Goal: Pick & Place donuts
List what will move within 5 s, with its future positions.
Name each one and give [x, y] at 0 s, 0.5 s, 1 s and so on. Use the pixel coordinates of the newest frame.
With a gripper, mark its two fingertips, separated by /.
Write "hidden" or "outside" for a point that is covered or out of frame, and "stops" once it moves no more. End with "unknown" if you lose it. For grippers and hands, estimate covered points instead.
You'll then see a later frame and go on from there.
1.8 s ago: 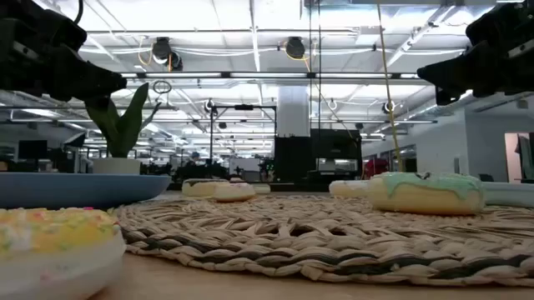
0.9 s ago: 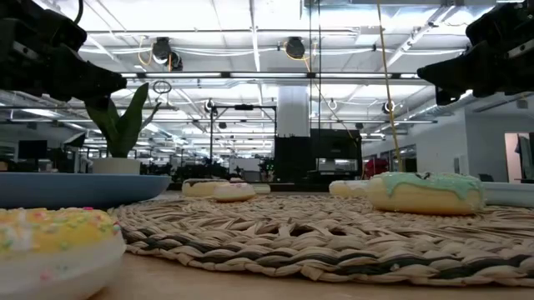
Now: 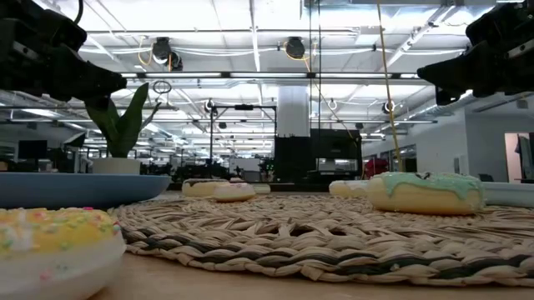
robot's right gripper: [421, 95]/[421, 95] [421, 95]/[421, 95] [421, 95]/[421, 95] [421, 95]/[421, 95] [421, 95]/[421, 95] [421, 95]/[421, 95] [423, 93]/[423, 93] [407, 100]/[407, 100] [407, 96]/[407, 96] [440, 18]/[440, 18] [476, 18]/[476, 18]

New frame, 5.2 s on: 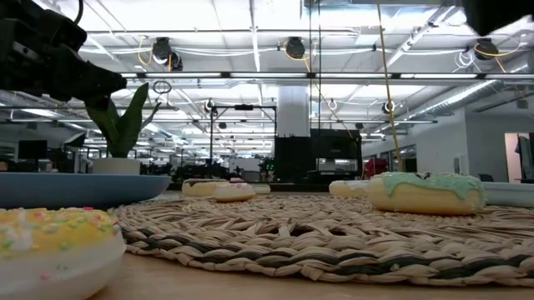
robot's right gripper: outside outside outside outside outside outside outside outside outside [450, 114]/[450, 127] [423, 149]/[427, 155]

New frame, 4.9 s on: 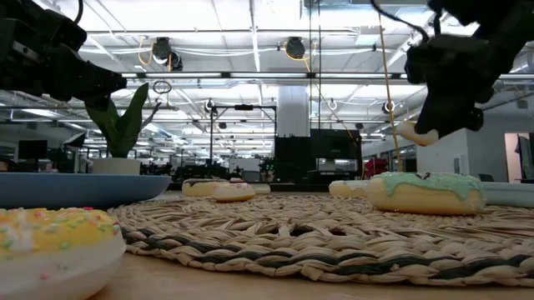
cream-coloured donut: [418, 133] [433, 166] [428, 177] [421, 178] [420, 178] hidden hidden hidden hidden hidden hidden
robot's right gripper: [417, 136]/[421, 145] [439, 180]/[442, 181] [436, 193]/[439, 192] [422, 187]/[424, 188] [422, 187]/[425, 188] [420, 186]/[426, 188] [418, 154]/[422, 161] [424, 125]/[427, 137] [436, 148]/[440, 158] [402, 22]/[386, 53] outside/[423, 14]

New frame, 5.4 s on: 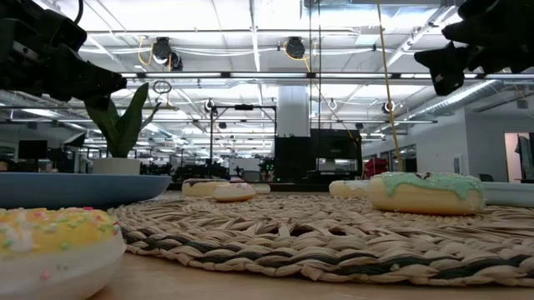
robot's left gripper: [127, 83]/[123, 80] [127, 83]/[123, 80] [127, 83]/[123, 80] [127, 83]/[123, 80] [127, 83]/[123, 80] [142, 72]/[141, 70] [142, 55]/[142, 52] [145, 66]/[144, 62] [153, 78]/[153, 74] [226, 64]/[229, 59] [252, 143]/[260, 146]
robot's right gripper: [438, 34]/[417, 55] [443, 30]/[424, 49] [443, 51]/[423, 68] [430, 83]/[416, 93] stops

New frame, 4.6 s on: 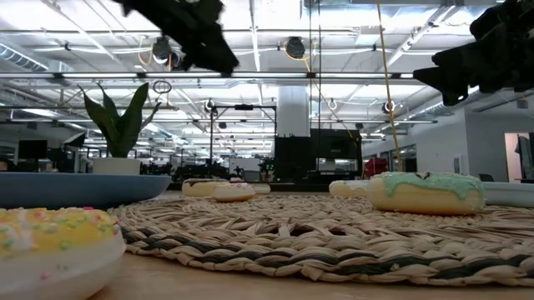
donut with pale icing: [256, 188] [256, 188] [258, 184] [259, 182] [258, 186] [257, 188] [257, 188] [257, 188] [258, 188] [264, 182] [286, 151]
robot's left gripper: [236, 75]/[242, 70] [252, 157]/[259, 162] [253, 182]/[260, 189] [256, 183]/[261, 190] [256, 180]/[260, 189] [255, 182]/[260, 188] [259, 183]/[265, 188] [259, 188]/[266, 194] [259, 189]/[265, 194] [263, 189]/[266, 193] [288, 153]/[292, 155]

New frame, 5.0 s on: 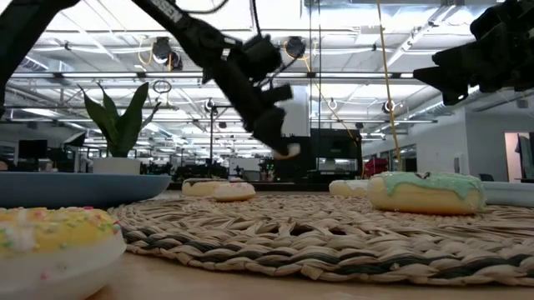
donut with pale icing: [286, 151] [335, 103] [340, 93] [337, 97] [335, 100] [333, 102] [330, 106] stops
robot's left gripper: [288, 153]/[292, 155] [336, 107]/[339, 106] [340, 99]/[345, 99] [339, 101]/[345, 99] [335, 105]/[341, 104] [332, 108]/[338, 107] [330, 110]/[336, 109] stops
robot's right gripper: [431, 83]/[417, 94] [430, 80]/[416, 91] [429, 72]/[415, 84] [426, 69]/[414, 87] [409, 96]/[402, 107] [387, 98]/[378, 105] [356, 93]/[351, 100] [334, 110]/[330, 115] stops

